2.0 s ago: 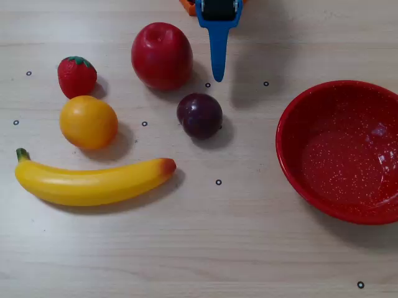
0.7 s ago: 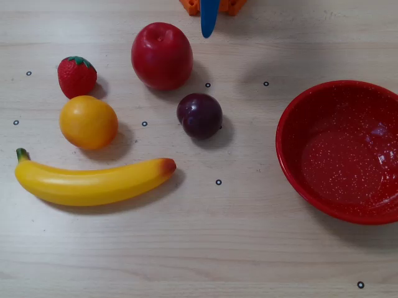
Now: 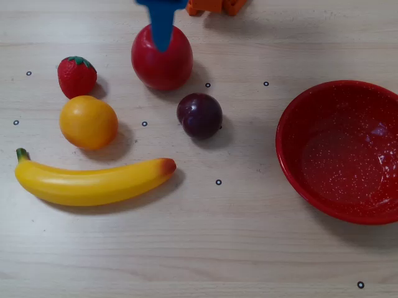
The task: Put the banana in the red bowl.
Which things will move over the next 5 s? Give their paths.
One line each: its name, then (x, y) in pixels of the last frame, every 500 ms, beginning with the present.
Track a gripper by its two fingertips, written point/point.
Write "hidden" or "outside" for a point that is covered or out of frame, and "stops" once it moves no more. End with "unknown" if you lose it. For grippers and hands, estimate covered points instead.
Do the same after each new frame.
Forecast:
yellow banana: (93, 183) (93, 183) (93, 183) (93, 183) (93, 183) (93, 183) (93, 183) (93, 183) (93, 183) (94, 179) (95, 172)
blue robot gripper: (162, 50)/(165, 45) (96, 121)/(108, 96) (65, 195)/(89, 129) (57, 211)/(86, 136) (57, 223)/(85, 144) (61, 234)/(85, 152) (63, 237)/(86, 155) (68, 235)/(89, 155) (76, 229)/(91, 156) (85, 214)/(93, 156) (90, 202)/(94, 155)

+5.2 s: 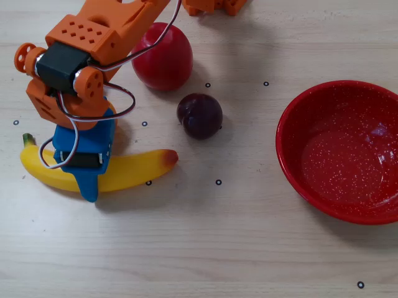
yellow banana: (96, 170) (139, 138) (181, 107) (235, 82) (318, 95) (338, 127) (348, 155) (354, 151) (357, 146) (354, 150) (358, 139)
blue robot gripper: (91, 200)/(95, 155) (141, 169)/(140, 125) (190, 139)/(186, 96) (254, 113)/(241, 72) (354, 115)/(320, 80) (367, 133)/(339, 109) (365, 140)/(349, 133) (269, 83)/(267, 78) (221, 68)/(221, 63) (218, 83)/(218, 75) (219, 83)/(219, 75)

